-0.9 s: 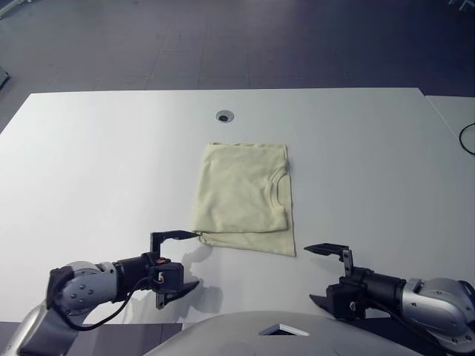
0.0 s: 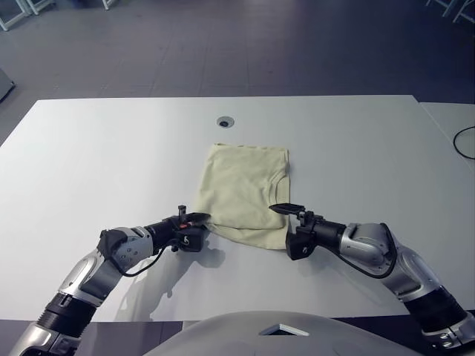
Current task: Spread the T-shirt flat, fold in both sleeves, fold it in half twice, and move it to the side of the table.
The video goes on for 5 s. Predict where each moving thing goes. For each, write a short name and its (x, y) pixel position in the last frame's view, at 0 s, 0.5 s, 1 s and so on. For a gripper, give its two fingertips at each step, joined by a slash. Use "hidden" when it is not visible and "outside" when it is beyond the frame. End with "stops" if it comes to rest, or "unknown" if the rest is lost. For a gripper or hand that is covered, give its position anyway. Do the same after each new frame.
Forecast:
pale yellow T-shirt: (244, 197) (244, 197) (242, 217) (251, 236) (252, 220) (256, 209) (255, 202) stops
left gripper: (211, 216)/(207, 229) (210, 223)/(207, 230) (205, 256)/(202, 260) (206, 262)/(206, 272) (206, 220)/(212, 233) (218, 177)/(225, 188) (226, 151)/(231, 161) (227, 131)/(237, 148) (215, 134)/(235, 166) (190, 143)/(214, 176) (156, 124)/(189, 151)
right gripper: (269, 207)/(286, 236) (271, 219)/(277, 227) (275, 240)/(279, 241) (288, 272)/(292, 271) (294, 237)/(298, 231) (290, 207)/(294, 205) (292, 190)/(296, 187) (281, 181)/(291, 169) (260, 185)/(277, 161) (254, 185)/(274, 153) (250, 167)/(269, 129)

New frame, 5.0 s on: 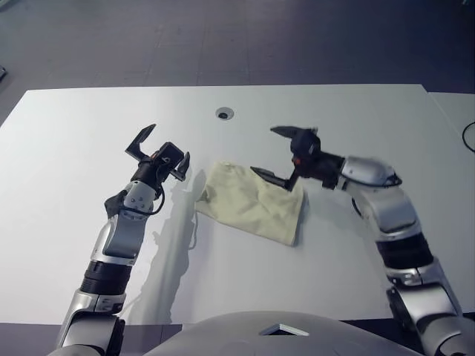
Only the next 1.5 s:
pale yellow T-shirt: (252, 203) (252, 203) (279, 177) (330, 165)
left gripper: (156, 124)/(189, 151) (160, 120)/(191, 147) (162, 116)/(194, 144) (145, 136)/(195, 137)
right gripper: (250, 167)/(269, 129) (240, 218)/(249, 185) (262, 185)/(284, 162) (307, 162)/(354, 161)

